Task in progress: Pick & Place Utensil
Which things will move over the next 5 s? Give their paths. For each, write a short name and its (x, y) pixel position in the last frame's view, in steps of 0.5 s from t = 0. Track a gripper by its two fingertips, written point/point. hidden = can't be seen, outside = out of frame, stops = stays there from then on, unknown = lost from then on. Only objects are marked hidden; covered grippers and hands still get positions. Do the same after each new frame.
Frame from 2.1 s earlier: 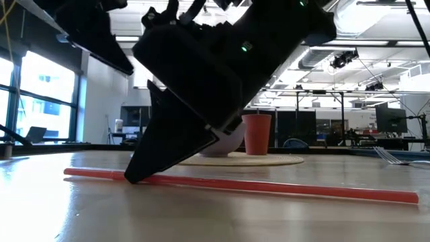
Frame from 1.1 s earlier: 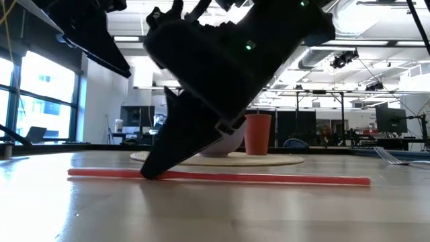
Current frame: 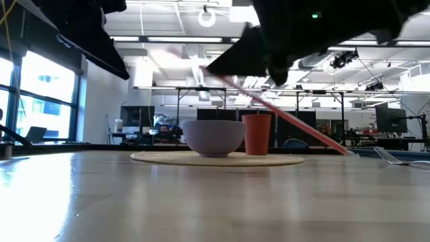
red straw: (261, 101) (247, 82) (245, 83) (242, 85) (240, 93) (240, 94) (245, 100) (246, 104) (245, 107) (245, 111) (245, 111)
robot's right gripper: (207, 69)/(207, 69) (228, 51)/(228, 51) (232, 36)/(232, 36) (233, 63)/(233, 63) (228, 74)/(229, 75) (230, 76)/(230, 76) (239, 87)/(240, 87) (239, 93)/(241, 94) (236, 83)/(240, 86) (276, 81)/(276, 84) (376, 111)/(378, 112)

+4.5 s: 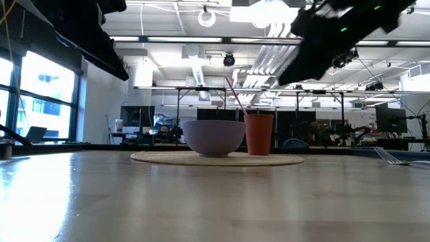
metal fork: (415, 161) (415, 161) (415, 161) (415, 161) (409, 158) (380, 156) (337, 161) (312, 163) stops
robot's right gripper: (276, 81)/(276, 84) (376, 111)/(378, 112) (421, 152)/(425, 151) (421, 170)/outside (419, 170)/(422, 170) (372, 149)/(372, 149) (320, 174)/(319, 173) (296, 167)/(292, 162) (281, 130)/(278, 128) (287, 140)/(283, 142) (288, 141)/(284, 141)

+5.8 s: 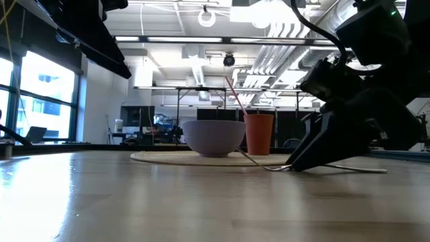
metal fork: (311, 164) (278, 142) (246, 120) (229, 100) (231, 106) (236, 122) (235, 125) stops
robot's right gripper: (292, 172)/(287, 170) (293, 178)/(291, 176) (253, 148)/(253, 148) (214, 90)/(215, 90) (223, 119)/(224, 119) (222, 135)/(223, 135) (219, 135)/(220, 135) (213, 114)/(220, 115) (238, 50)/(243, 56) (334, 32)/(328, 44) outside

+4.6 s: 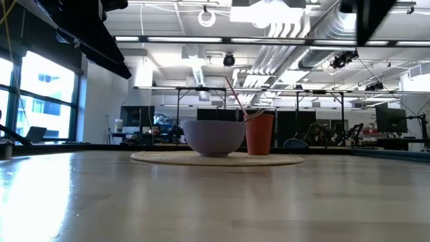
metal spoon: hidden hidden hidden hidden hidden hidden (359, 133) (308, 152) (286, 162) stops
robot's right gripper: (366, 33)/(357, 47) outside outside outside outside outside (355, 140)/(354, 140) (291, 155)/(291, 155) (273, 164)/(273, 164) (273, 162)/(271, 162) (270, 171)/(267, 169)

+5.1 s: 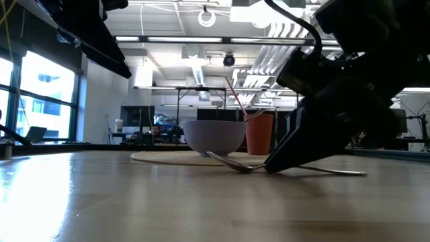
metal spoon: (287, 165) (285, 165) (243, 122) (233, 103) (227, 89) (232, 107) (237, 123) stops
robot's right gripper: (267, 178)/(265, 175) (264, 179)/(264, 178) (239, 129)/(239, 128) (207, 64)/(207, 65) (219, 91)/(220, 91) (222, 116)/(222, 117) (219, 126)/(220, 126) (213, 118)/(215, 118) (242, 34)/(242, 35) (308, 21)/(308, 21) (331, 38)/(331, 38)

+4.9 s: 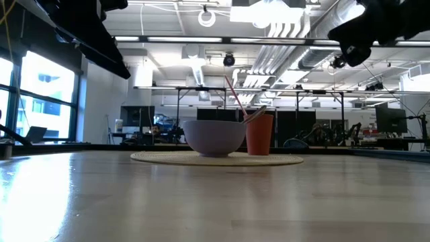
robot's left gripper: (129, 77)/(121, 61) (129, 77)/(121, 61) (130, 75)/(133, 49) (136, 71)/(139, 53) (152, 65)/(150, 50) (128, 36)/(112, 10) (113, 45)/(94, 22) (119, 61)/(109, 44) (119, 76)/(117, 64) (119, 78)/(115, 61) (119, 80)/(115, 60)
robot's right gripper: (327, 34)/(327, 34) (332, 41)/(332, 41) (346, 30)/(346, 30) (350, 37)/(350, 37) (346, 43)/(346, 43) stops

